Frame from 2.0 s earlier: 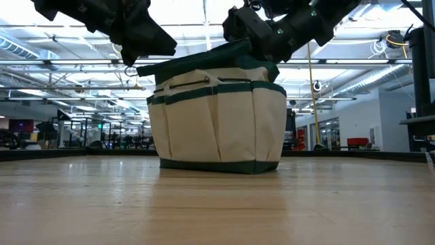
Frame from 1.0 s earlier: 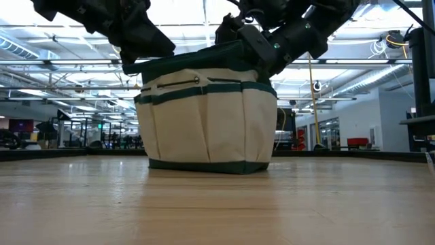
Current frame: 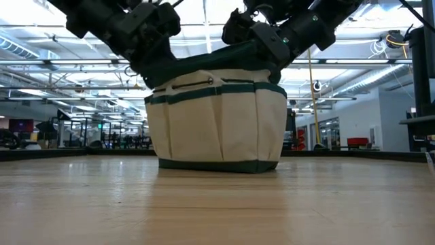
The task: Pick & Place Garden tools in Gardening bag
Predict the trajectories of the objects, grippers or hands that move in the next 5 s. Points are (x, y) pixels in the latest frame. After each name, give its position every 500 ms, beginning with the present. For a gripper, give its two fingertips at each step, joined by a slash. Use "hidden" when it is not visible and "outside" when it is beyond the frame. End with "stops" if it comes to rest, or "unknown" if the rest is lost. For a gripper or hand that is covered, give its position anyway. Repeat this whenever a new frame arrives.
robot's left gripper: (194, 87)/(194, 83) (186, 100)/(185, 97) (191, 92)/(191, 88) (199, 60)/(199, 56) stops
robot's right gripper: (215, 101)/(215, 104) (216, 65)/(215, 69) (221, 41)/(218, 48) (227, 36)/(225, 43) (275, 35)/(271, 49) (354, 72)/(349, 84) outside outside outside outside outside

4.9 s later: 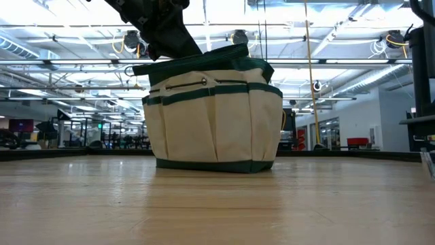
wooden-handled hand rake: (432, 165) (430, 163) (377, 71) (306, 49) (263, 39) (255, 42) (247, 36) (249, 34) (239, 37) hidden hidden
robot's left gripper: (200, 61)/(202, 57) (200, 61)/(202, 56) (200, 61)/(202, 56) (214, 13)/(209, 8) (240, 10)/(236, 17) (243, 14)/(236, 31) (260, 25)/(253, 45) (257, 31)/(254, 39) (250, 30)/(247, 39) (225, 24)/(221, 30) (223, 41)/(220, 42)
robot's right gripper: outside outside (388, 68)/(385, 78) (282, 18)/(283, 28) (264, 37)/(266, 45) (258, 43)/(260, 51) (252, 30)/(254, 39) (252, 28)/(255, 39) (251, 23)/(254, 42) stops

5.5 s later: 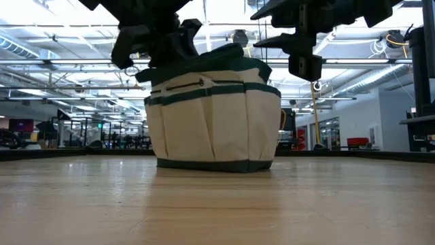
beige and green gardening bag: (211, 112) (203, 113) stops
robot's left gripper: (208, 74)/(205, 77) (198, 85)/(191, 89) (205, 82)/(194, 88) (200, 42)/(193, 45) (179, 5)/(177, 4) outside outside outside (90, 1)/(90, 0) (83, 12)/(83, 12) (98, 23)/(98, 22)
robot's right gripper: (252, 22)/(255, 45) (256, 31)/(259, 53) (256, 31)/(259, 53) (255, 29)/(257, 50) outside outside outside outside (301, 7)/(301, 7) (307, 17)/(307, 17) (311, 17)/(311, 17)

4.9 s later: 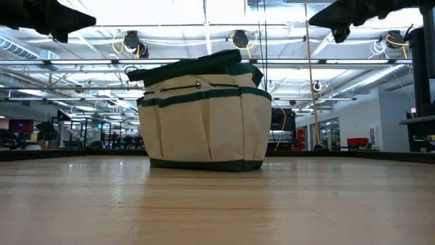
robot's left gripper: (96, 20)/(96, 20) (103, 28)/(102, 28) (106, 45)/(105, 45) (106, 59)/(105, 58) stops
robot's right gripper: (308, 18)/(308, 18) (322, 28)/(322, 28) (334, 41)/(334, 41) (337, 66)/(337, 66) (337, 72)/(337, 72) stops

